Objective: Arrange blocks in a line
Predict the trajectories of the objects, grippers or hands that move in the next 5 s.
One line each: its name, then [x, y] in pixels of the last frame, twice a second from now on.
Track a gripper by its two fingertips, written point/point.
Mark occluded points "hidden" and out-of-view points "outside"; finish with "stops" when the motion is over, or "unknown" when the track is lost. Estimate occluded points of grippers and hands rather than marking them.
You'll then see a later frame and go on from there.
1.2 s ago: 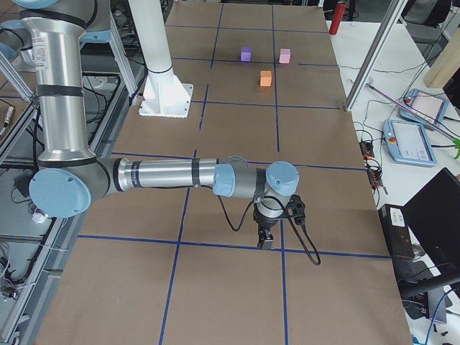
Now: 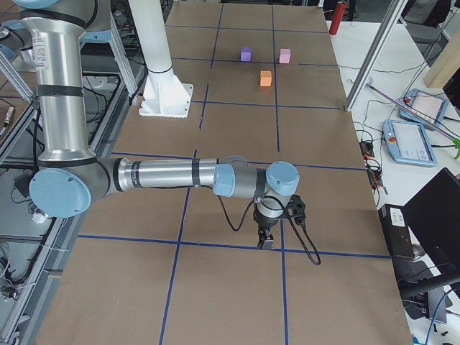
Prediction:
orange block: [266, 78] [266, 78] [266, 78] [266, 78] [266, 78] [266, 78] [268, 76] [270, 73] [271, 64] [270, 53] [269, 53]
right gripper: outside outside [276, 51]/[274, 46] [270, 68]/[269, 63] [268, 76]/[267, 71] [267, 80]/[267, 75] [269, 79]/[268, 74] [271, 76]/[270, 71] [270, 67]/[269, 62] [268, 56]/[268, 51] [267, 55]/[267, 50]

